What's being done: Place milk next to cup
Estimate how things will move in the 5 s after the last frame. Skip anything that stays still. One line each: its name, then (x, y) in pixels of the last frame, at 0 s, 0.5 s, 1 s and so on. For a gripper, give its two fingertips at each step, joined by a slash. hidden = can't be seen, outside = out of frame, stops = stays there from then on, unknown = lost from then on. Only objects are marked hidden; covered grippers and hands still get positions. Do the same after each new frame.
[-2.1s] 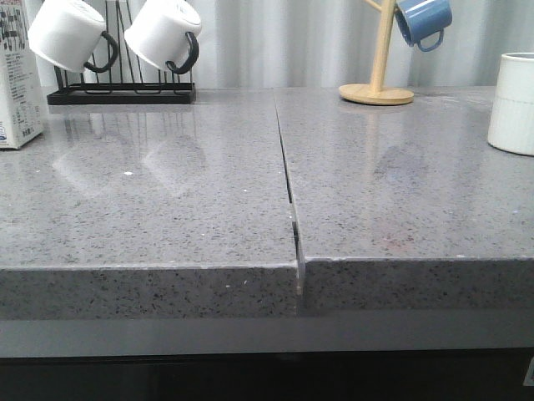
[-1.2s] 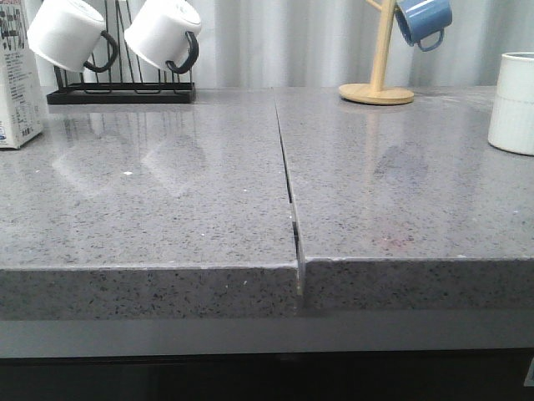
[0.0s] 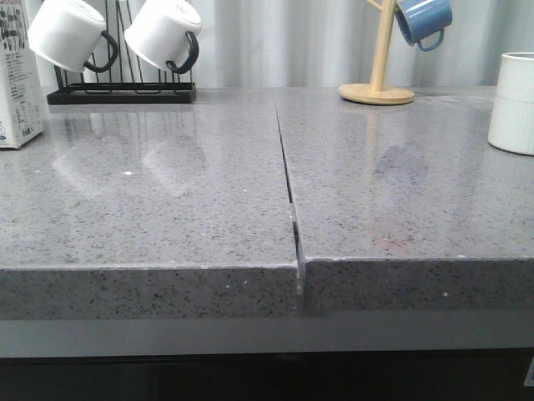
white HOME mug: (531, 104) (531, 104) (531, 104) (531, 104) (530, 103) (530, 101) (526, 94) (444, 83) (340, 89) (290, 102) (290, 112)
robot's right gripper: outside outside outside outside outside outside outside (488, 33)/(492, 33) (351, 62)/(355, 62) (331, 107)/(335, 107) (324, 107)/(341, 106)

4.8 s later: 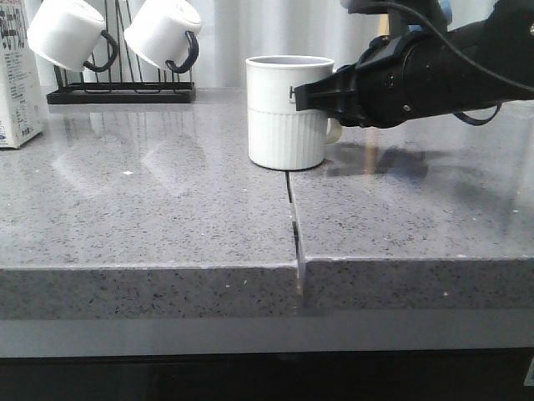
robot's right gripper: (325, 106)/(340, 105) (345, 100)/(363, 99) (438, 34)/(444, 34) outside stops

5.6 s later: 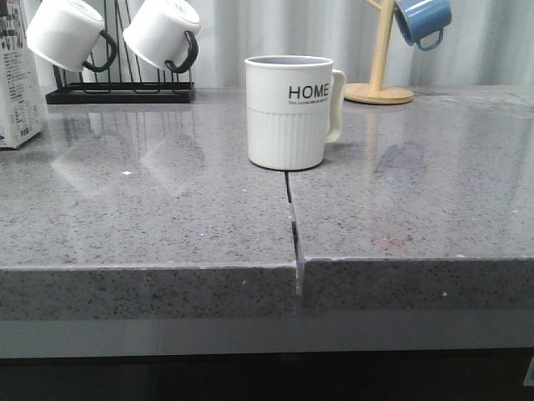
blue and white milk carton: (3, 65) (13, 57) (44, 43) (76, 29) (151, 47) (185, 68) (194, 76) (199, 79) stops
robot's left gripper: outside outside outside outside outside outside (167, 1)/outside (170, 13)/outside outside outside outside

